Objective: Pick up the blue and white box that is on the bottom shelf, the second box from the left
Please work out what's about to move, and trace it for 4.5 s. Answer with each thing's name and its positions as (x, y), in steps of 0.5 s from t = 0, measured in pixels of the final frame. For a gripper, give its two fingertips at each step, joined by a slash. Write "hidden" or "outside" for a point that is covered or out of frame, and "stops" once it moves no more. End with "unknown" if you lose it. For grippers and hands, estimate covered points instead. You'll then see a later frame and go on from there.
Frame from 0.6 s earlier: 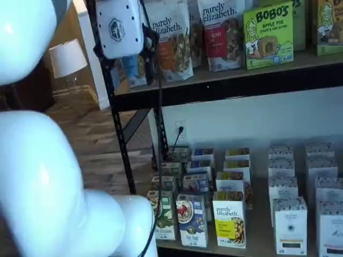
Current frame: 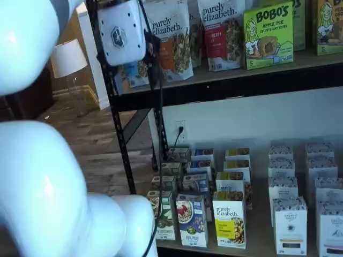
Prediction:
gripper: (121, 89)/(151, 84) (131, 115)/(160, 110) (137, 135)/(165, 133) (142, 153)/(169, 151) (149, 172)/(173, 171) (159, 186)/(182, 185) (162, 198)/(185, 198) (162, 208)/(185, 209) (163, 209)/(184, 210) (165, 208)/(186, 208)

